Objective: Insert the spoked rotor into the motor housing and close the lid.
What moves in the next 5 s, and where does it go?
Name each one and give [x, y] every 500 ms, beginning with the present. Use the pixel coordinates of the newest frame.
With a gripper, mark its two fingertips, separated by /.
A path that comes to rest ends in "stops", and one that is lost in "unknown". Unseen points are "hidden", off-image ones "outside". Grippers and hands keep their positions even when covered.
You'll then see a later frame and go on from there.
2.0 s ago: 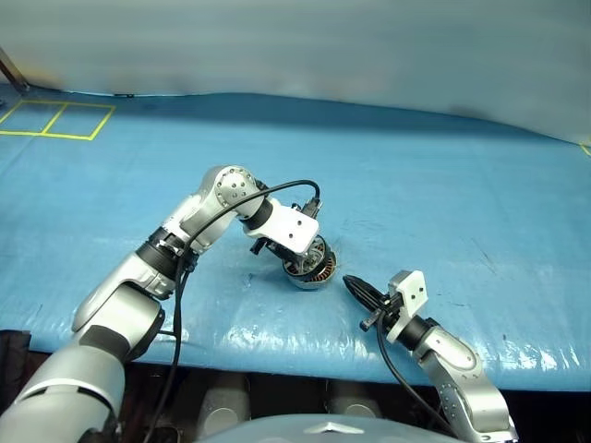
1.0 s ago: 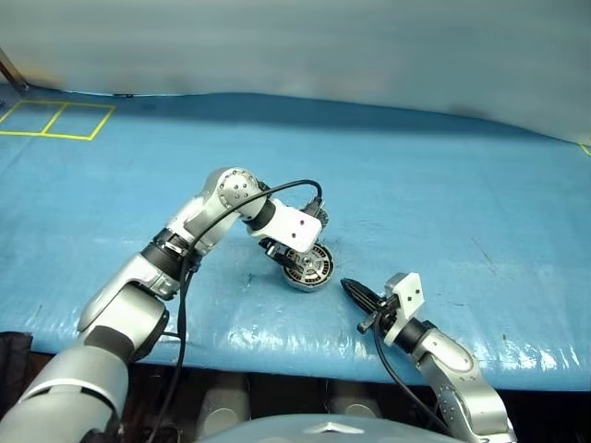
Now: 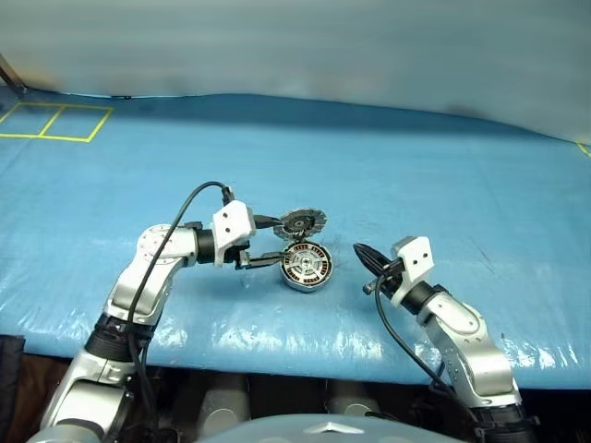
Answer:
silver motor housing with hinged lid: [306, 252] [306, 252] [306, 252] [309, 262] stops
left gripper: [292, 255]/[284, 221] [306, 233]/[300, 219] [334, 216]/[332, 212] [341, 252]/[339, 248] [332, 283]/[330, 279] [316, 278]/[315, 275] [294, 262]/[293, 259] [278, 253]/[277, 250] [276, 271]/[274, 268] [276, 277]/[274, 273] [277, 280]/[275, 276]
right gripper: [354, 246]/[356, 244] [357, 250]/[360, 248] [361, 254]/[364, 251] [363, 254]/[366, 251] [362, 253]/[366, 250] [352, 252]/[357, 247] [334, 252]/[342, 244] [311, 260]/[326, 241] [290, 274]/[312, 242] [291, 270]/[310, 244] [292, 269]/[309, 244]

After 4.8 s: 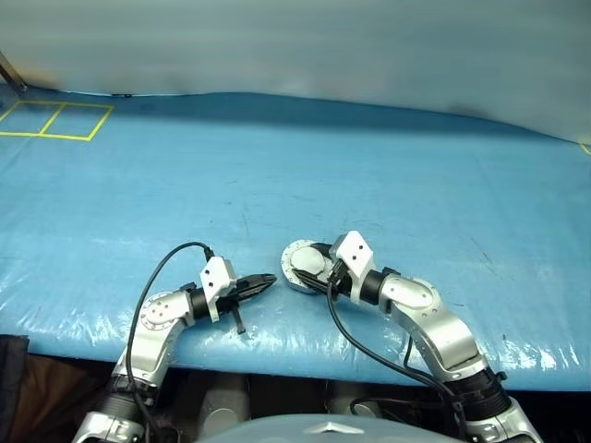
silver motor housing with hinged lid: [308, 266] [308, 266] [308, 266] [308, 266] [310, 266] [311, 267] [312, 267] [312, 267] [311, 267] [324, 242] [335, 211]
left gripper: [276, 279]/[274, 275] [278, 281]/[276, 277] [284, 266]/[282, 263] [293, 253]/[290, 249] [293, 256]/[290, 252] [293, 258]/[291, 255] [294, 260]/[291, 257] [294, 260]/[291, 257] [292, 260]/[290, 257] [294, 247]/[292, 251] [298, 230]/[295, 242]
right gripper: [292, 269]/[309, 245] [293, 269]/[309, 243] [293, 269]/[309, 243] [293, 269]/[309, 244] [295, 269]/[316, 241] [308, 256]/[333, 239] [322, 254]/[337, 256] [325, 263]/[327, 276] [326, 262]/[326, 276] [342, 238]/[341, 254] [356, 209]/[355, 226]

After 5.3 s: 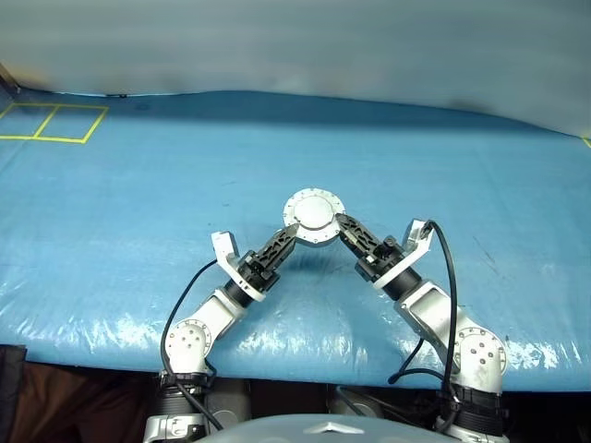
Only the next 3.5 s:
silver motor housing with hinged lid: [314, 217] [300, 228] [295, 236] [271, 230] [248, 201] [243, 203] [238, 205] [235, 206]
left gripper: [298, 223]/[295, 239] [299, 226]/[294, 242] [297, 226]/[293, 242] [274, 219]/[272, 235] [253, 189]/[251, 207] [273, 202]/[263, 206] [300, 218]/[278, 204] [317, 240]/[290, 213]
right gripper: [335, 214]/[335, 232] [322, 223]/[324, 239] [317, 230]/[320, 245] [344, 207]/[348, 222] [349, 209]/[352, 225] [352, 214]/[364, 223] [356, 220]/[380, 221] [357, 232]/[388, 226]

